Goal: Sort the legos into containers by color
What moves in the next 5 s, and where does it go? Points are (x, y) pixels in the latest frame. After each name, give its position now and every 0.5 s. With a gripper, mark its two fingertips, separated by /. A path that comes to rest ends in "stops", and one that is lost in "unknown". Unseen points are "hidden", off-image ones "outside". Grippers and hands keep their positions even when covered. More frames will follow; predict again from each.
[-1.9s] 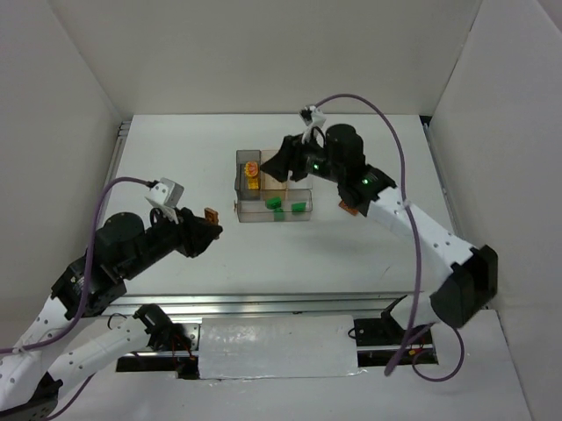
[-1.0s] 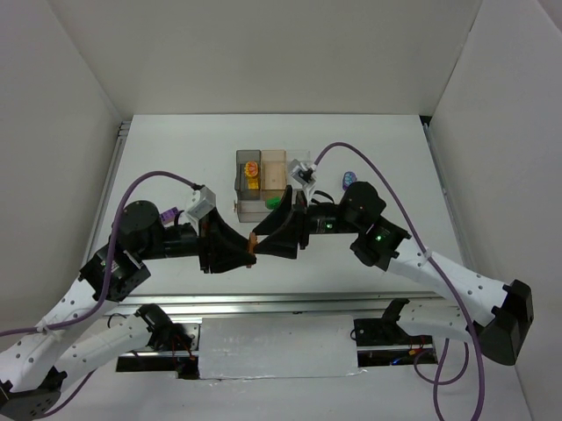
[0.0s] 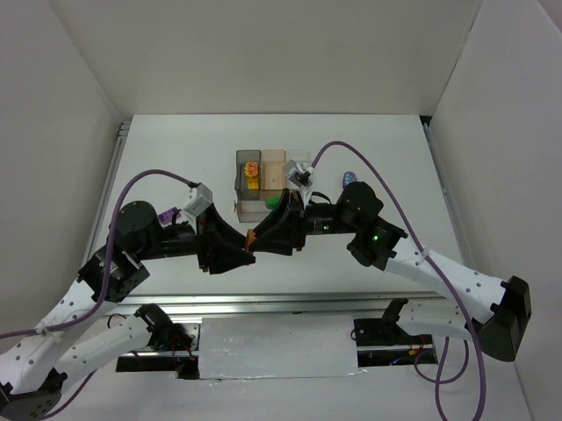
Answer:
brown lego plate: (250, 246) (251, 226) (268, 167) (272, 174) (275, 178) stops
robot's left gripper: (254, 244)/(257, 258) (248, 232)/(260, 254) (200, 220)/(229, 229) (179, 224)/(211, 229) stops
robot's right gripper: (248, 245)/(248, 236) (248, 225)/(250, 218) (263, 154)/(271, 153) (267, 166)/(276, 166) (266, 171)/(285, 169) (325, 157)/(349, 160) (343, 202)/(366, 205) (337, 200)/(359, 200) (335, 207)/(354, 207) (340, 209)/(348, 209) (338, 209)/(347, 209)

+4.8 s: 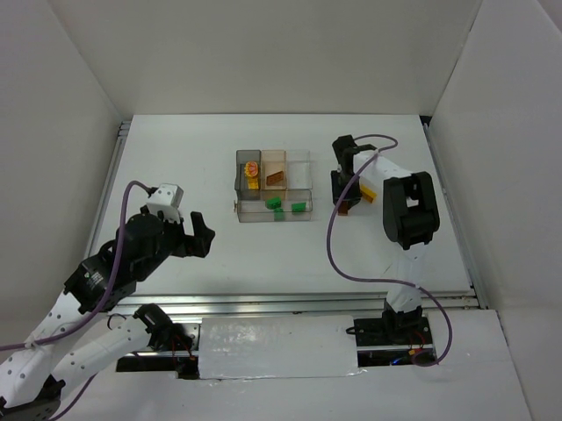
brown lego plate: (344, 206) (342, 202) (298, 156) (282, 157) (270, 168) stops
long yellow lego brick: (366, 193) (366, 193) (366, 193) (366, 193) (366, 193) (366, 193) (366, 193) (368, 189) (369, 185) stops
robot's left gripper: (183, 226)/(214, 231) (183, 226)/(214, 232) (176, 224)/(208, 227) (176, 224)/(209, 227) (177, 224)/(209, 227) (174, 224)/(207, 227) (168, 226)/(201, 226) (170, 227)/(203, 227) (174, 227)/(207, 228) stops
robot's right gripper: (338, 209)/(348, 208) (339, 208)/(347, 208) (293, 155)/(302, 155) (276, 158)/(284, 158) (267, 164)/(282, 164) (291, 165)/(312, 165) (348, 186)/(371, 192) (357, 191)/(379, 195) (359, 193)/(379, 196) (369, 170)/(392, 176) (361, 174)/(383, 180)

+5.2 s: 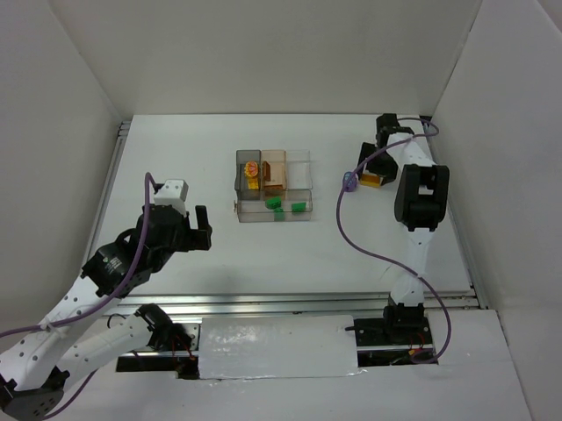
long yellow lego brick: (370, 181) (371, 182) (343, 148) (254, 167) (249, 173) (249, 176) (249, 184) stops
robot's left gripper: (178, 226)/(210, 228) (177, 226)/(210, 228) (173, 225)/(206, 225) (171, 225)/(204, 225) (171, 225)/(204, 225) (172, 225)/(205, 225) (168, 225)/(201, 224) (148, 228)/(178, 214) (152, 227)/(175, 208) stops
robot's right gripper: (360, 179)/(381, 184) (363, 182)/(381, 186) (342, 151)/(363, 154) (243, 165)/(261, 159) (242, 178)/(258, 168) (240, 181)/(256, 169) (240, 182)/(260, 168) (268, 172)/(296, 163) (275, 228)/(297, 218) (272, 239)/(291, 228) (270, 243)/(289, 231)

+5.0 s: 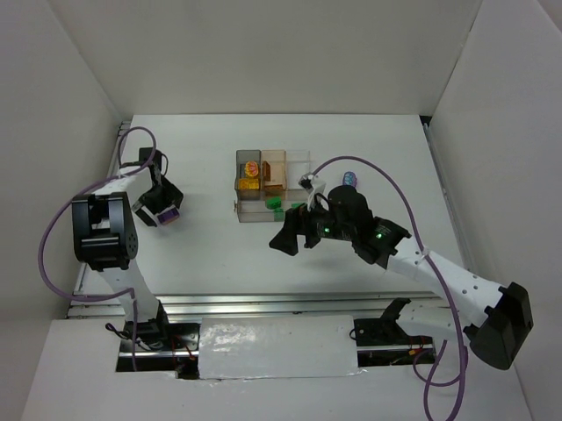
purple lego brick: (169, 216) (166, 219) (168, 220) (197, 205) (230, 196) hidden hidden (281, 172) hidden (298, 182) (293, 182)
robot's left gripper: (155, 225)/(175, 207) (156, 229)/(174, 212) (159, 228)/(175, 213) (185, 211)/(204, 197) (226, 199)/(245, 184) (235, 205)/(254, 190) (234, 200)/(253, 185) (179, 176)/(205, 156) (168, 223)/(199, 214) (160, 225)/(192, 217) (163, 224)/(194, 218)
robot's right gripper: (270, 243)/(289, 231) (269, 245)/(287, 233) (268, 245)/(287, 233) (265, 235)/(285, 228) (243, 221)/(264, 215) (229, 200)/(252, 194) (230, 193)/(237, 191) (269, 178)/(276, 178) (298, 163)/(305, 163) (292, 170)/(309, 170) (332, 151)/(354, 154)

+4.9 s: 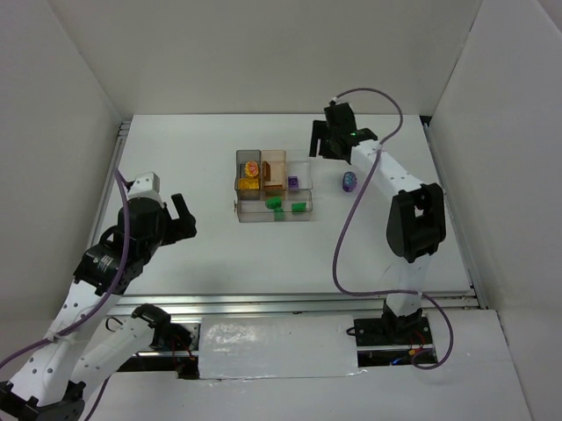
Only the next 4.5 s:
rounded purple lego with blue print: (350, 182) (350, 182) (350, 181) (350, 181) (337, 169) (306, 158) (296, 161) stops
robot's left gripper: (162, 225)/(193, 218) (165, 224)/(197, 218) (166, 224)/(197, 219) (165, 224)/(197, 219) (165, 224)/(197, 219) (164, 224)/(195, 218) (164, 224)/(195, 218) (153, 224)/(186, 215) (116, 197)/(150, 179) (72, 234)/(106, 215)
robot's right gripper: (315, 153)/(336, 155) (340, 176)/(361, 178) (344, 176)/(358, 178) (345, 181)/(356, 183) (337, 172)/(350, 173) (296, 150)/(309, 151) (286, 159)/(312, 160) (305, 162)/(335, 163) (384, 188)/(416, 191) (424, 226)/(456, 229)

